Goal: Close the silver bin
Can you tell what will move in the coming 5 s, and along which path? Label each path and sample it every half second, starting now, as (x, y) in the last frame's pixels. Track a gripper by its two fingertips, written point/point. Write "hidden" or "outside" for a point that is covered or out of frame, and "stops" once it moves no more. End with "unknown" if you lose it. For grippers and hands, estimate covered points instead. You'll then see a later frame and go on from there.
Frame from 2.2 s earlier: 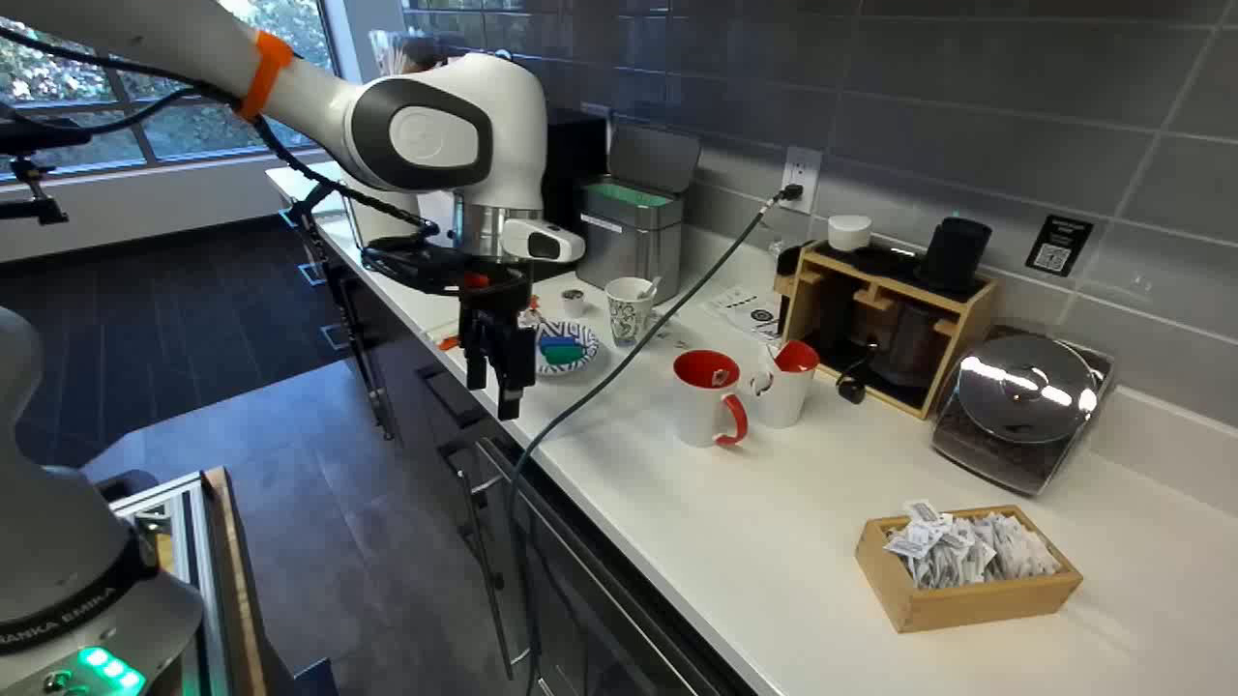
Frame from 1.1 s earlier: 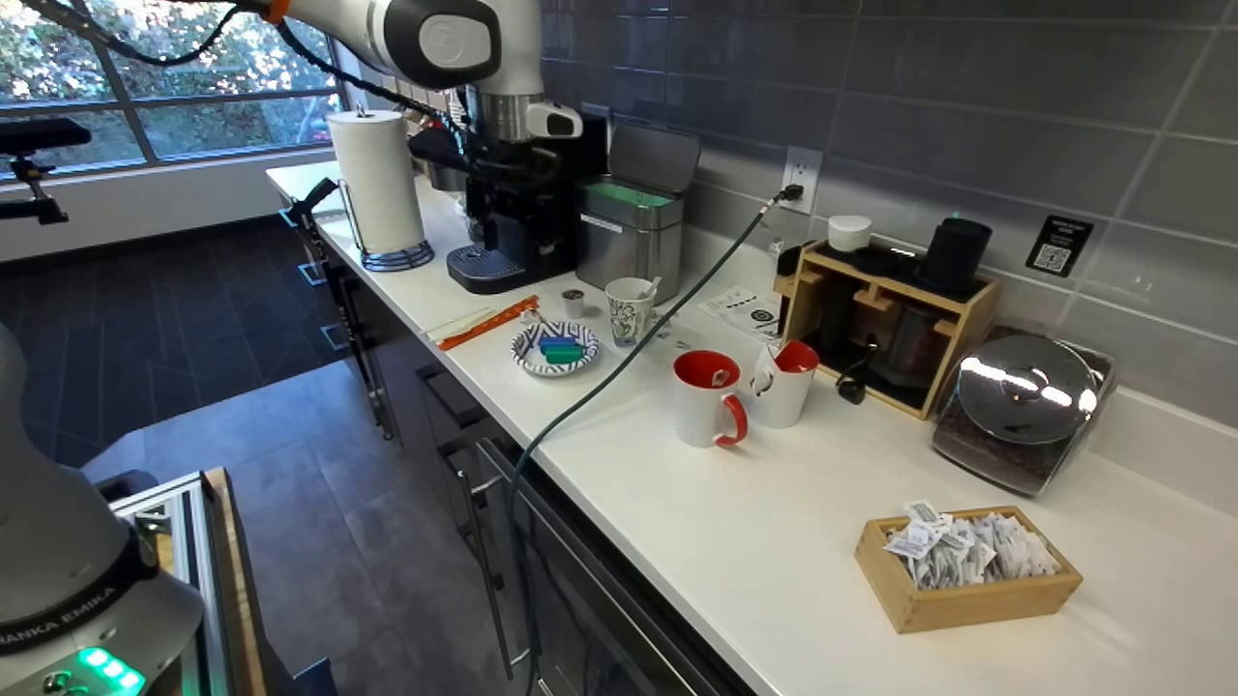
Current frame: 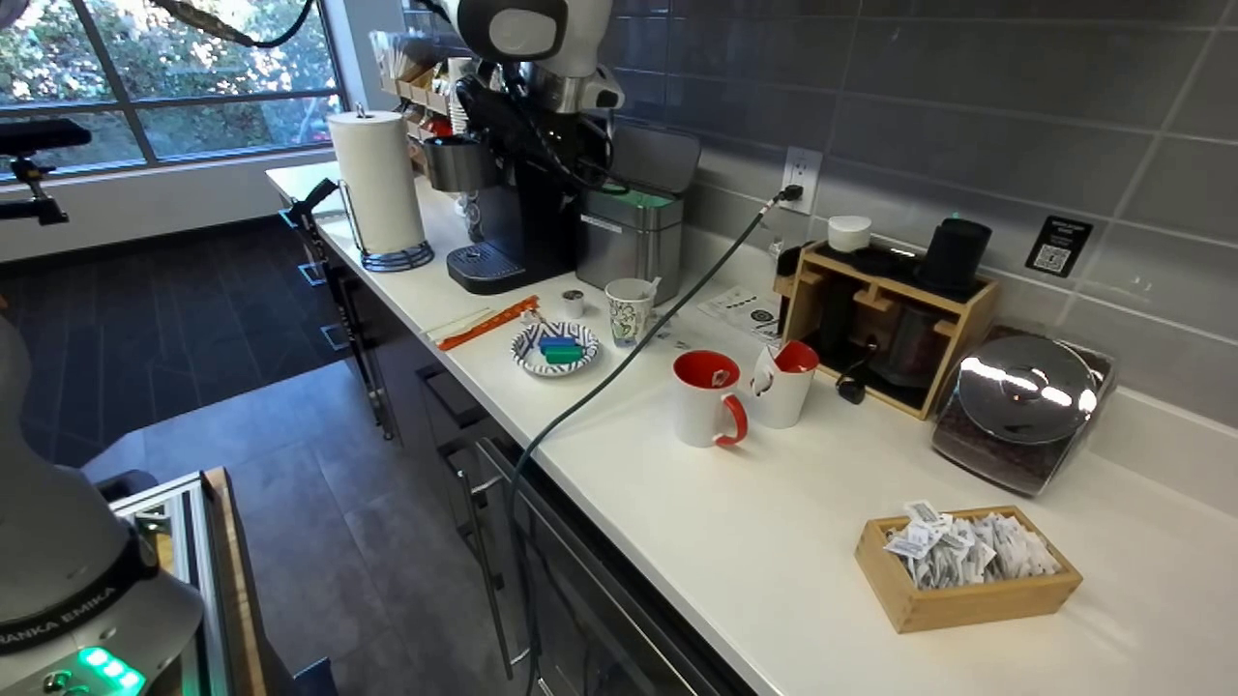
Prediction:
gripper: (558, 211)/(509, 186) (600, 220)/(556, 188) (618, 207)/(576, 180) (620, 172)/(578, 143) (633, 152)/(589, 137) (652, 146)/(607, 141) (659, 149)/(614, 144) (675, 157)/(631, 155) (675, 172)/(632, 166) (691, 164)/(648, 148) (693, 163)/(652, 146)

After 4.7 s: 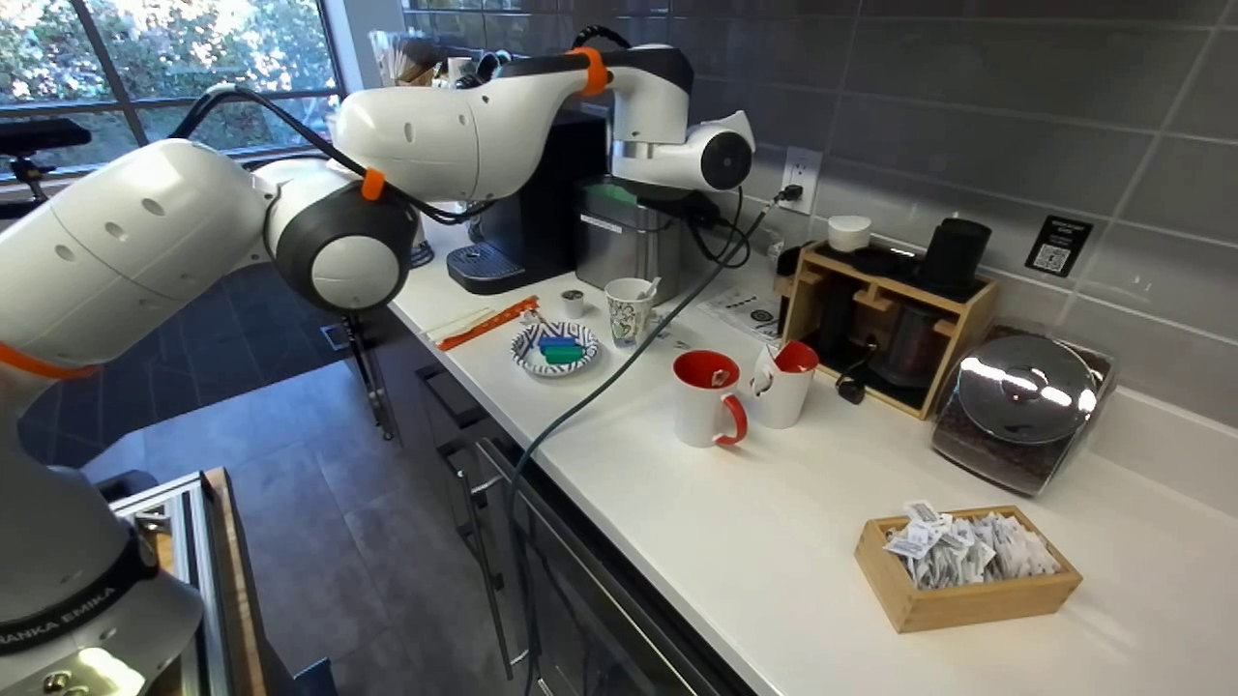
gripper: (694, 162)/(652, 145) (691, 163)/(650, 147) (700, 160)/(660, 143) (702, 164)/(662, 145) (690, 169)/(651, 151) (705, 164)/(666, 142) (714, 166)/(676, 140) (700, 165)/(662, 137) (670, 164)/(638, 125) (681, 189)/(654, 144) (693, 171)/(668, 117)

